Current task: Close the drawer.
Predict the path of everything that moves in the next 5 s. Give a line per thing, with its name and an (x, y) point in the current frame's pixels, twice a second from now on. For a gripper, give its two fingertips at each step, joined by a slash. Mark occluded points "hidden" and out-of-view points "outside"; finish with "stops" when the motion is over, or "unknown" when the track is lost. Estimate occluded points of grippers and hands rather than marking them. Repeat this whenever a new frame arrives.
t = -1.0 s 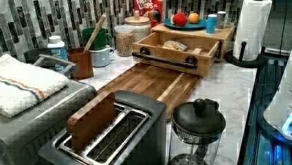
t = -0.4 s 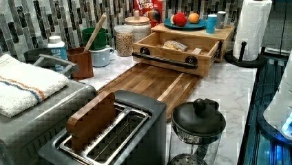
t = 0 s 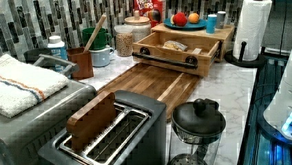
wooden drawer with black handle: (177, 52) (177, 52) (177, 52) (177, 52) (177, 52) (177, 52) (177, 52) (177, 52) (178, 51) (180, 49) (184, 46)
black robot gripper: outside outside (125, 20)/(143, 15) (129, 39)/(145, 33) (135, 57)/(148, 50) (141, 72)/(150, 64) (148, 71)/(152, 67) (149, 71)/(151, 69) (158, 71)/(159, 69) (167, 67)/(168, 65) (169, 59)/(170, 57)

